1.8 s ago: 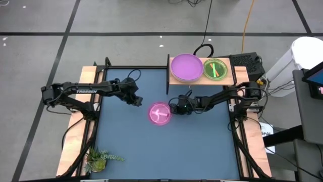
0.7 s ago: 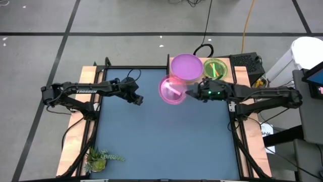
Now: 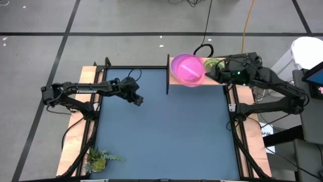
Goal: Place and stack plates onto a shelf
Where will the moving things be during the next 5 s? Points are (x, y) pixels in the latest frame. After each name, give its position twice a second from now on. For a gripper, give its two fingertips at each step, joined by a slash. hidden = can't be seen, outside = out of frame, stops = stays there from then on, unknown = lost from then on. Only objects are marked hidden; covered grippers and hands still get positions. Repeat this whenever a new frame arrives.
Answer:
translucent pink plate: (190, 71) (204, 61) (215, 53) (212, 57) (217, 64) (217, 65) (217, 66) (217, 67) (215, 68) stops
robot's left gripper: (141, 102)/(143, 102) (146, 99)/(147, 100) (149, 99)/(150, 100) (152, 95)/(152, 97) (151, 91)/(151, 93) stops
robot's right gripper: (205, 74)/(205, 74) (218, 65)/(218, 65) (227, 56)/(227, 56) (225, 60)/(225, 60) (227, 68)/(227, 68) (229, 69)/(229, 69) (228, 70)/(228, 70) (227, 70)/(227, 70) (226, 73)/(226, 73) (225, 73)/(226, 74) (220, 71)/(222, 73)

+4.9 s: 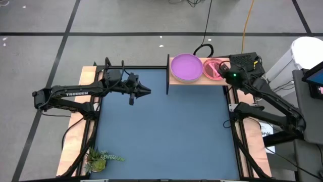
robot's left gripper: (151, 91)/(151, 93) (151, 89)/(151, 91) (151, 88)/(151, 90) (151, 86)/(151, 88) (151, 93)/(151, 95) (150, 95)/(150, 95) (149, 92)/(149, 92) (149, 96)/(149, 96) (149, 95)/(149, 95) (138, 97)/(138, 97) (138, 102)/(138, 102)
robot's right gripper: (221, 71)/(223, 73) (215, 72)/(216, 73) (210, 75)/(211, 75) (210, 75)/(210, 75) (204, 79)/(204, 79) (201, 86)/(201, 86) (204, 88)/(204, 88) (200, 99)/(200, 99) (198, 101)/(198, 101) stops

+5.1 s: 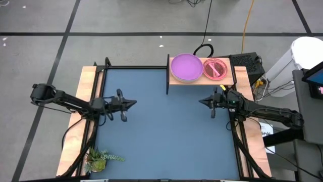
robot's left gripper: (137, 102)/(137, 102) (136, 102)/(136, 102) (136, 103)/(136, 103) (136, 103)/(136, 103) (136, 103)/(136, 103) (136, 105)/(136, 105) (136, 107)/(136, 107) (136, 107)/(136, 107) (134, 109)/(134, 109) (130, 106)/(130, 106) (127, 106)/(127, 106)
robot's right gripper: (199, 101)/(199, 101) (199, 104)/(199, 104) (200, 108)/(200, 108) stops

